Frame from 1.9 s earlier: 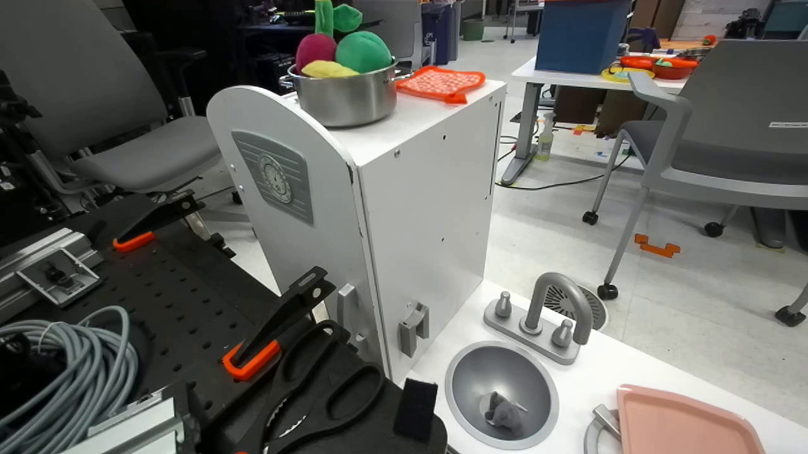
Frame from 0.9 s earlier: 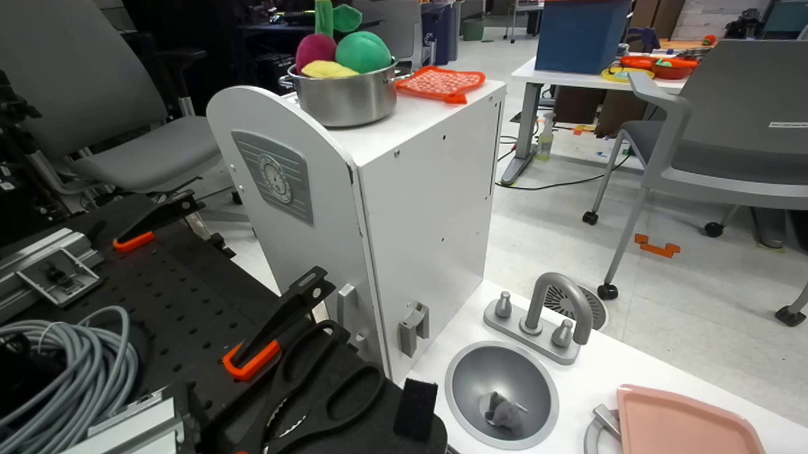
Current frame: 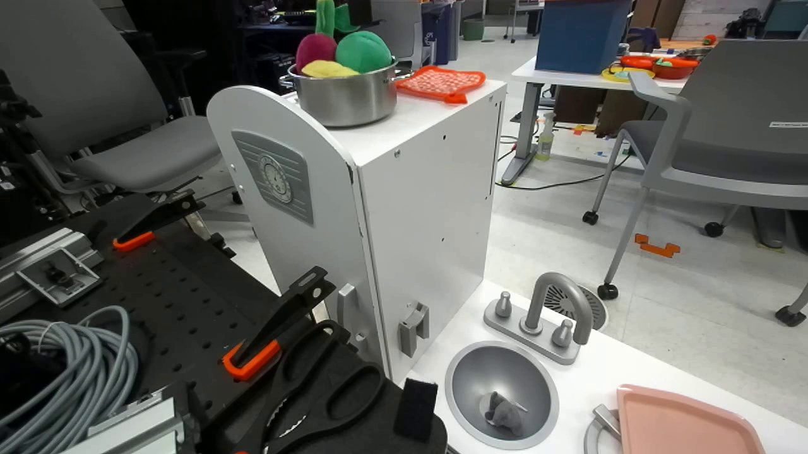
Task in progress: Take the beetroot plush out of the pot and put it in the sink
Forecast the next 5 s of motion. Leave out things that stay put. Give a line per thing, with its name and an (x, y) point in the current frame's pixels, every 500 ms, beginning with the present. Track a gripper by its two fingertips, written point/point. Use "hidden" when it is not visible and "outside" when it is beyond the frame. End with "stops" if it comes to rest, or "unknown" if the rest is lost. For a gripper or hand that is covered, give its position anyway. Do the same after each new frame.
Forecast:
steel pot: (345, 91) (347, 93) (354, 99) (355, 101) (355, 101) (355, 101) (356, 102) (358, 105) stops
green plush ball: (362, 58) (365, 59) (373, 63) (375, 64) (375, 64) (375, 64) (377, 66) stops
yellow plush: (330, 77) (331, 78) (335, 82) (336, 84) (336, 84) (336, 84) (336, 86) stops
black robot gripper: (360, 24)/(331, 15) (354, 43)/(325, 32) (364, 52)/(333, 38) (364, 53)/(337, 39) (360, 35)/(334, 23) (359, 25)/(335, 15) (362, 32)/(342, 21) (364, 42)/(347, 29) (363, 49)/(351, 36) (357, 51)/(349, 41) (351, 53)/(348, 45)

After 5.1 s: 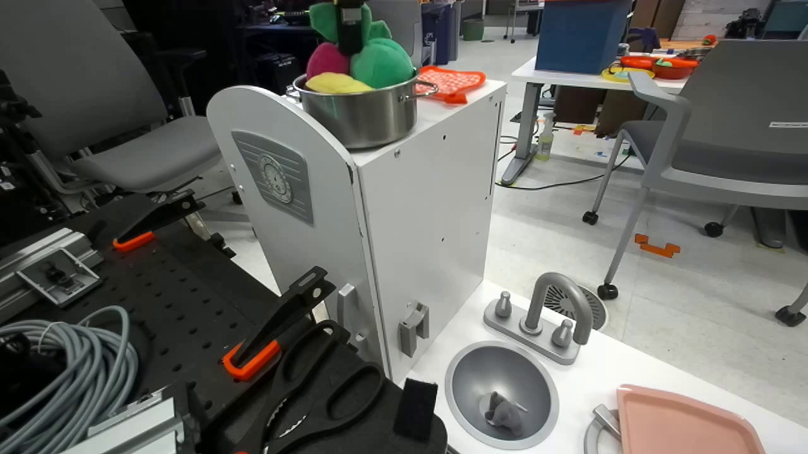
beetroot plush: (335, 58) (331, 46) (324, 25) (312, 6) hidden hidden hidden hidden hidden hidden hidden
black robot gripper: (350, 53)/(347, 47) (341, 34)/(339, 29) outside outside outside outside outside outside outside outside outside

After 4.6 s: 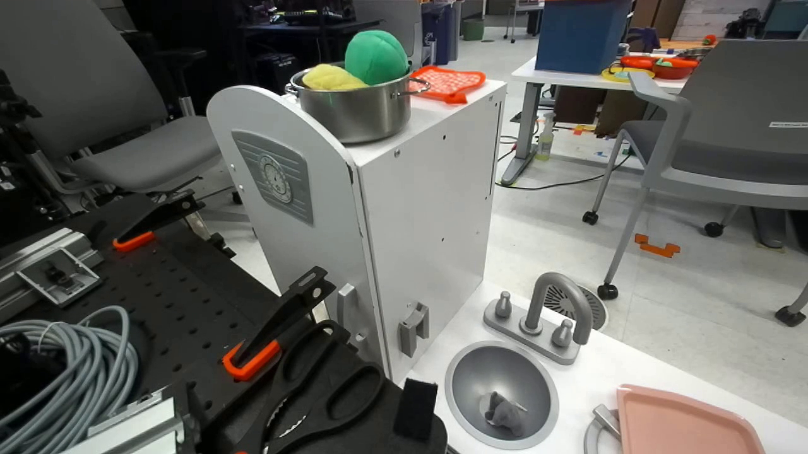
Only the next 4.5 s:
beetroot plush: hidden hidden (545, 3) (552, 3) (564, 3) (575, 4) (490, 346) (480, 393) stops

